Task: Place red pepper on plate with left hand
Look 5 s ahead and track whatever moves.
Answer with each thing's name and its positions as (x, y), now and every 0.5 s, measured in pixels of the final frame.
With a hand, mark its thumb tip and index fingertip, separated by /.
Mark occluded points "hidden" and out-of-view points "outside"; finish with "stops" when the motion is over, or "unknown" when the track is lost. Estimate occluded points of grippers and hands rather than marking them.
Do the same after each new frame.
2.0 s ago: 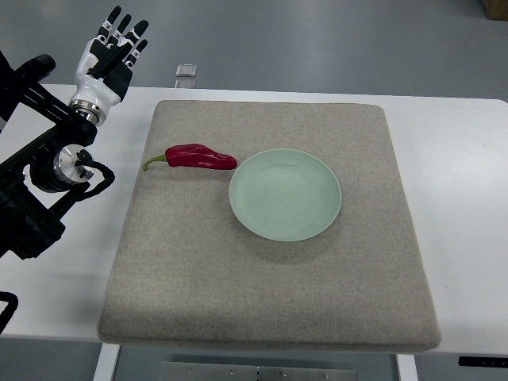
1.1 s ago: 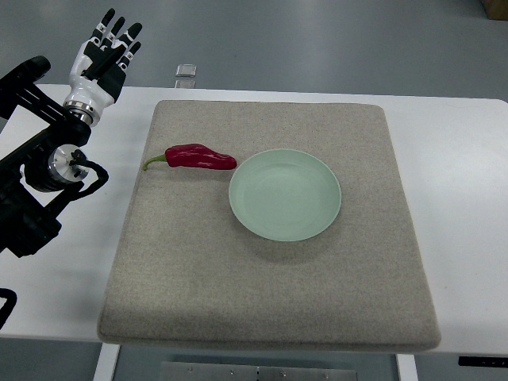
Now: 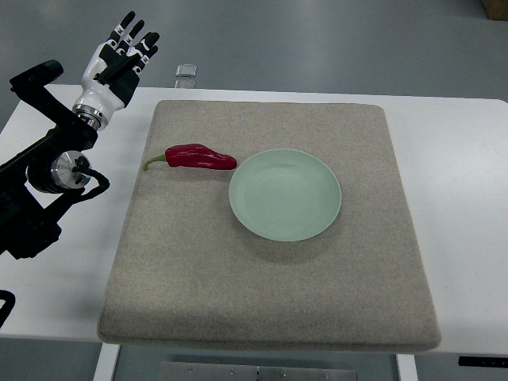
red pepper: (196, 157) (196, 157) (196, 157) (196, 157) (196, 157) (196, 157) (196, 157) (196, 157) (196, 159) (200, 156) (216, 136)
left robot hand: (156, 34)/(133, 13) (165, 46)/(141, 15) (181, 93)/(173, 37) (189, 129)/(196, 63) (187, 153)/(207, 94) (188, 166)/(213, 120) (191, 167)/(212, 137) (193, 167)/(211, 144) (195, 167)/(210, 148) (201, 163)/(212, 147) (216, 143)/(227, 126)

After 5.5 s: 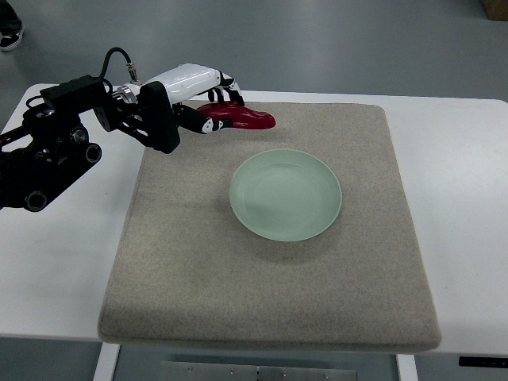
red pepper: (232, 116) (258, 152) (284, 188) (292, 199) (295, 194) (287, 191) stops
left robot hand: (231, 123)/(242, 105) (256, 159)/(271, 143) (282, 194)/(299, 181) (288, 204)/(310, 188) (285, 207)/(320, 174) (279, 164)/(306, 94) (234, 80)/(222, 11) (142, 24)/(104, 2) (131, 29)/(96, 15) (122, 35)/(89, 29) (115, 31)/(84, 27)

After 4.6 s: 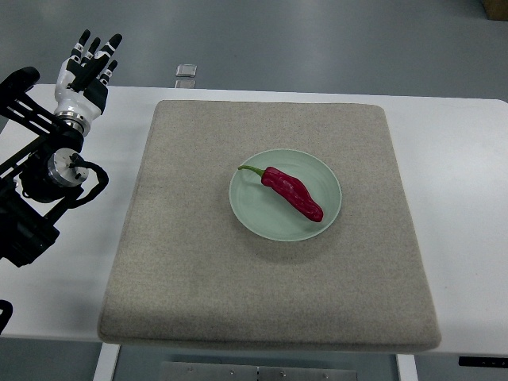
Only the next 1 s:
left robot hand: (120, 36)/(88, 31) (114, 30)/(83, 26) (113, 26)/(83, 22)

